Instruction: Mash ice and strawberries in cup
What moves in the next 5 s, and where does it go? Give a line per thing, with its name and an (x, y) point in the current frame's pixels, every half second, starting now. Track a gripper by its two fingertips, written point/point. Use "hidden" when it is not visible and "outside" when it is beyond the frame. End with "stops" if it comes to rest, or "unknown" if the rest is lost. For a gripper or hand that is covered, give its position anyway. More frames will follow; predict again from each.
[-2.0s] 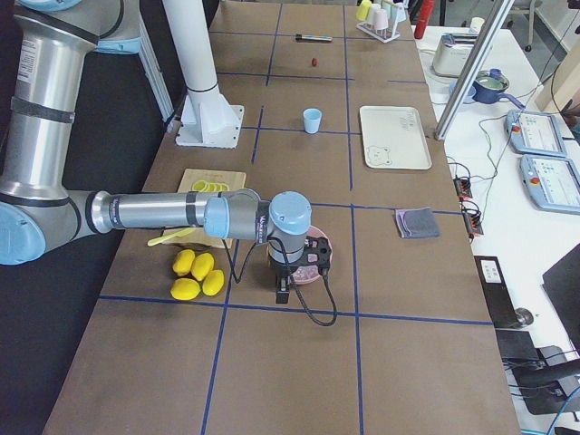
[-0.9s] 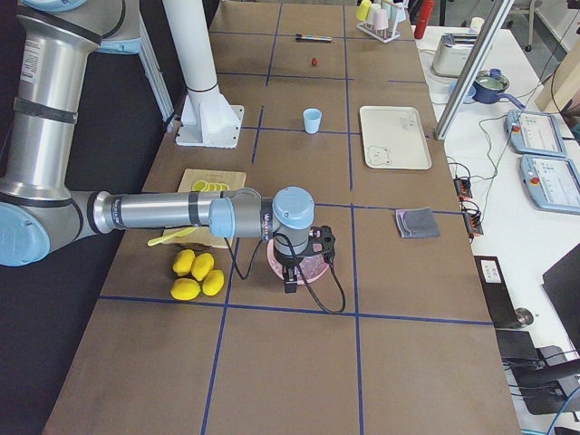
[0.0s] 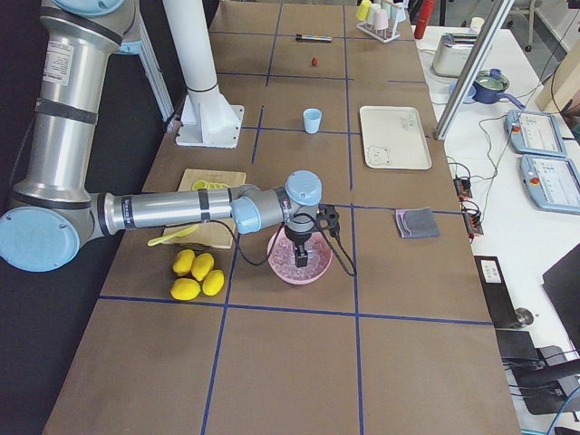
clear ice cube: (311, 256) (311, 256) (311, 256) (311, 256) (311, 256) (311, 256) (314, 250) (314, 212) (312, 157) (309, 117) (308, 105)
robot's right gripper: (294, 237)/(299, 263) (305, 234)/(308, 259) (308, 234)/(308, 259) (309, 237)/(309, 260) (309, 241)/(309, 261) (309, 244)/(309, 259) (309, 247)/(309, 253) (317, 210)/(318, 216) (318, 138)/(317, 143) (313, 108)/(311, 113) (312, 103)/(310, 107)

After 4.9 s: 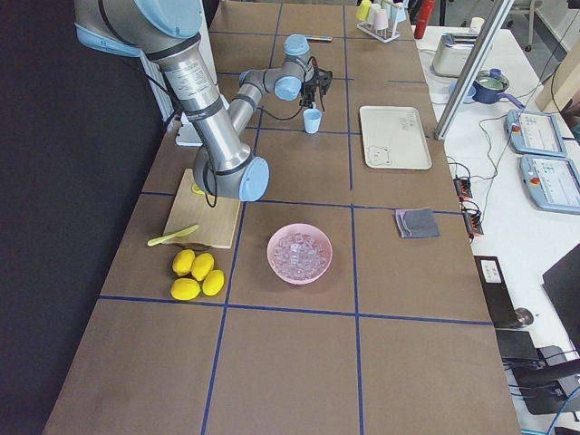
robot's right gripper: (312, 103)/(310, 108) (312, 104)/(310, 110) (314, 99)/(309, 114) (314, 133)/(307, 148) (312, 182)/(305, 198) (300, 217)/(290, 233) (297, 237)/(284, 252) (305, 236)/(290, 252) stops

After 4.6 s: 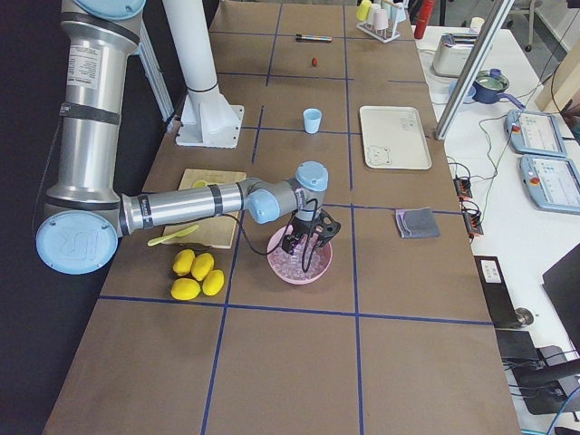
clear ice cube: (296, 249) (296, 249) (296, 249) (296, 249) (296, 249) (296, 249) (298, 243) (300, 232) (306, 173) (310, 124) (309, 102)
robot's right gripper: (309, 236)/(291, 252) (307, 236)/(289, 251) (306, 237)/(287, 251) (306, 238)/(287, 251) (306, 238)/(287, 251) (305, 241)/(288, 253) (299, 246)/(294, 249) (302, 233)/(297, 237) (317, 179)/(312, 183) (312, 116)/(308, 119) (312, 100)/(309, 104)

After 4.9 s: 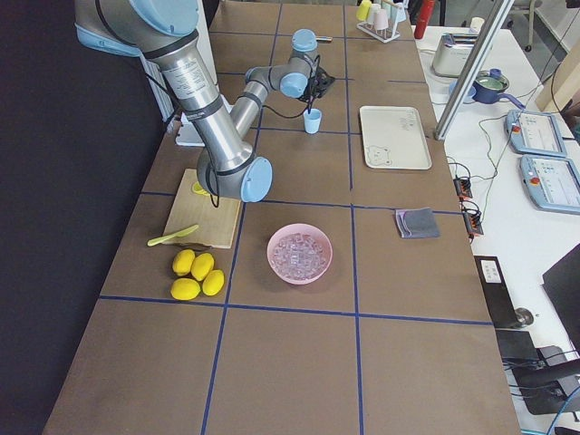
robot's right gripper: (312, 99)/(308, 102) (313, 105)/(309, 109) (315, 104)/(308, 111) (320, 104)/(306, 118) (313, 144)/(303, 164) (299, 200)/(298, 223) (293, 235)/(297, 258) (294, 243)/(298, 266) (294, 247)/(297, 269) (293, 249)/(296, 270) (293, 256)/(294, 265)

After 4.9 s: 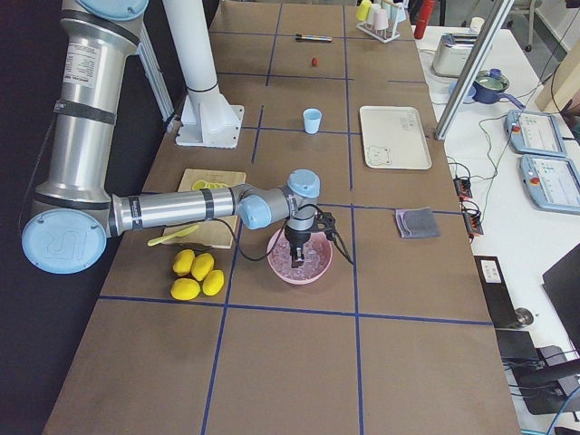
clear ice cube: (297, 265) (302, 224) (306, 184) (310, 147) (309, 134) (309, 120) (308, 110) hidden hidden hidden hidden
robot's left gripper: outside outside outside outside outside outside outside outside outside (316, 6)/(312, 12) (318, 27)/(315, 33)
robot's right gripper: (293, 254)/(295, 267) (297, 251)/(298, 256) (314, 202)/(314, 208) (313, 141)/(311, 146) (307, 111)/(305, 115) (310, 107)/(308, 111) (312, 108)/(310, 112) (312, 102)/(306, 115) (314, 100)/(306, 117) (321, 124)/(312, 144) (317, 159)/(309, 182)

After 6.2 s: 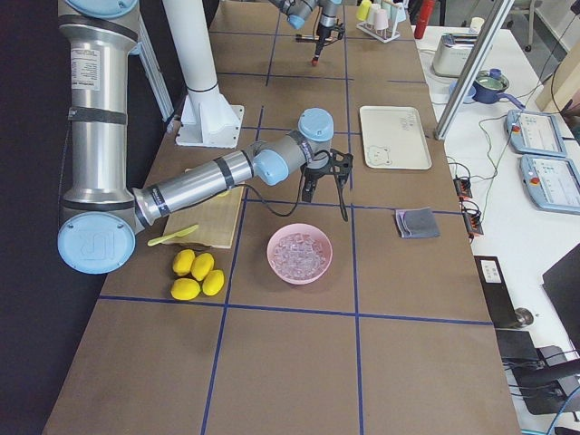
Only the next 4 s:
red strawberry: (314, 62) (317, 62) (319, 62) (320, 64) (317, 80) (314, 96) hidden hidden hidden
robot's left gripper: (317, 54)/(314, 61) (317, 58)/(314, 65) (316, 61)/(315, 65) (321, 65)/(321, 67) (318, 81)/(319, 83) (311, 104)/(311, 106) (311, 106)/(311, 108) (313, 105)/(314, 108) (318, 94)/(319, 98)

